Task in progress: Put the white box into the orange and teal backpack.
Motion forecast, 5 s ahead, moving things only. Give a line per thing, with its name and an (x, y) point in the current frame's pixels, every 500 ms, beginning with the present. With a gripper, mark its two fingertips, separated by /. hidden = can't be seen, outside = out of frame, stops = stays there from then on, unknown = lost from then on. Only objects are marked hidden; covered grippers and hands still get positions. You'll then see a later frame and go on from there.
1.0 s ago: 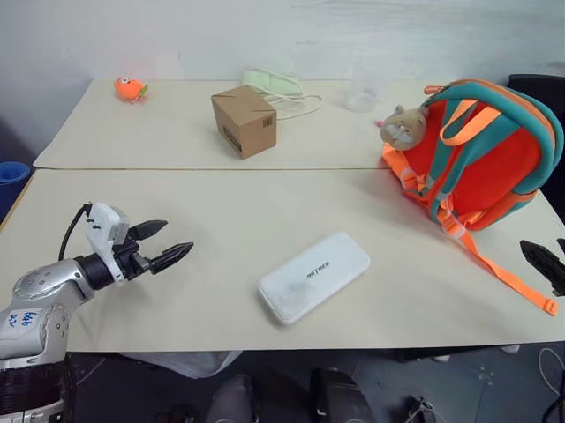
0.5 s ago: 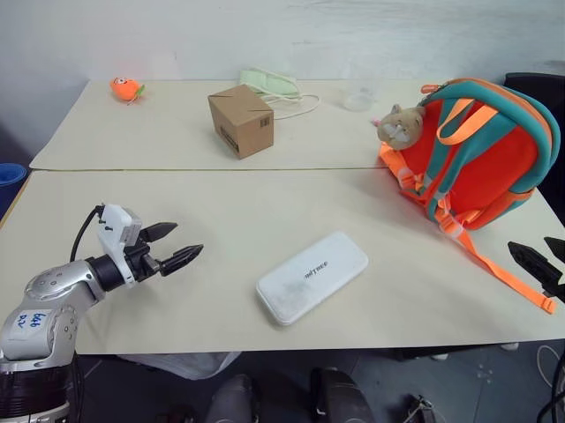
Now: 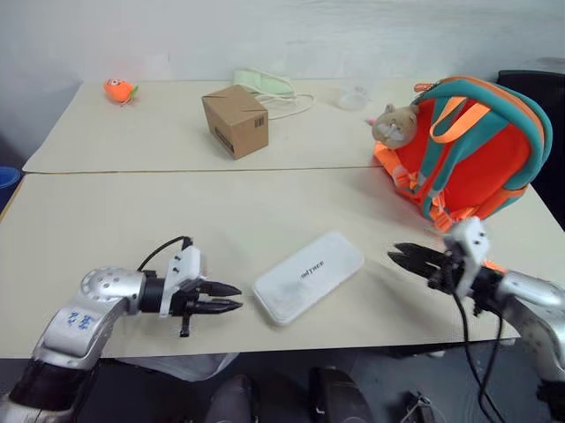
white box: (312, 278) (314, 274) (313, 265) (308, 263) (296, 258) (268, 220) (259, 193) (260, 161) (280, 134) (285, 176) (363, 174)
orange and teal backpack: (473, 153) (473, 153) (466, 151) (466, 151) (466, 151) (466, 151) (464, 147) (455, 165) (426, 213) (440, 212) (473, 216)
plush hamster charm: (399, 128) (399, 128) (391, 125) (391, 125) (391, 125) (391, 125) (388, 122) (377, 149) (343, 218) (356, 225) (382, 218)
left gripper: (242, 292)/(243, 305) (262, 291)/(261, 294) (249, 259)/(252, 270) (253, 261)/(261, 265) (271, 265)/(275, 259) (251, 233)/(252, 225) (243, 210)/(244, 201) (242, 183)/(244, 174) (256, 161)/(259, 152) (262, 179)/(262, 190) (342, 165)/(341, 187)
right gripper: (388, 253)/(394, 245) (360, 249)/(362, 245) (367, 264)/(369, 261) (368, 262)/(371, 258) (373, 260)/(378, 256) (402, 200)/(406, 195) (399, 171)/(403, 166) (393, 197)/(398, 191) (395, 271)/(399, 263) (410, 262)/(413, 256) (390, 257)/(395, 253)

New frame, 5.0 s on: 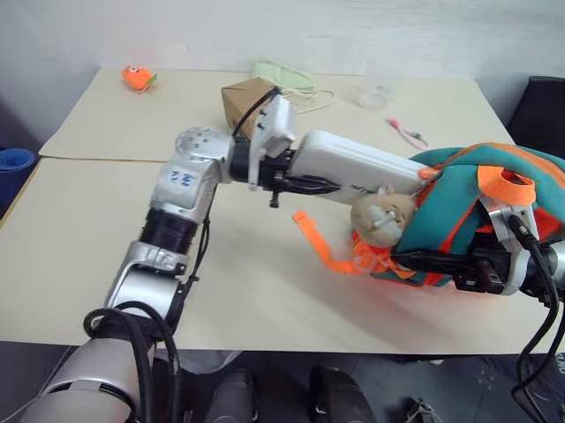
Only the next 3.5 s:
white box: (363, 174) (383, 174) (419, 201) hidden hidden hidden hidden hidden
orange and teal backpack: (473, 216) (469, 217) (461, 231) (457, 233) (453, 230) (449, 228) (435, 223) (413, 216)
plush hamster charm: (382, 218) (379, 205) (368, 225) (366, 223) (359, 207) (352, 192) (328, 202) (285, 224)
left gripper: (342, 165)/(341, 187) (363, 164)/(361, 184) (408, 193)/(398, 211) (421, 188)/(416, 214) (391, 176)/(391, 210) (361, 165)/(365, 206) (331, 187)/(332, 216) (289, 216)/(286, 230)
right gripper: (390, 257)/(395, 253) (386, 268)/(390, 262) (383, 278)/(387, 273) (381, 280)/(386, 274) (381, 280)/(385, 275) (381, 280)/(385, 275) (384, 279)/(388, 274) (389, 278)/(394, 273)

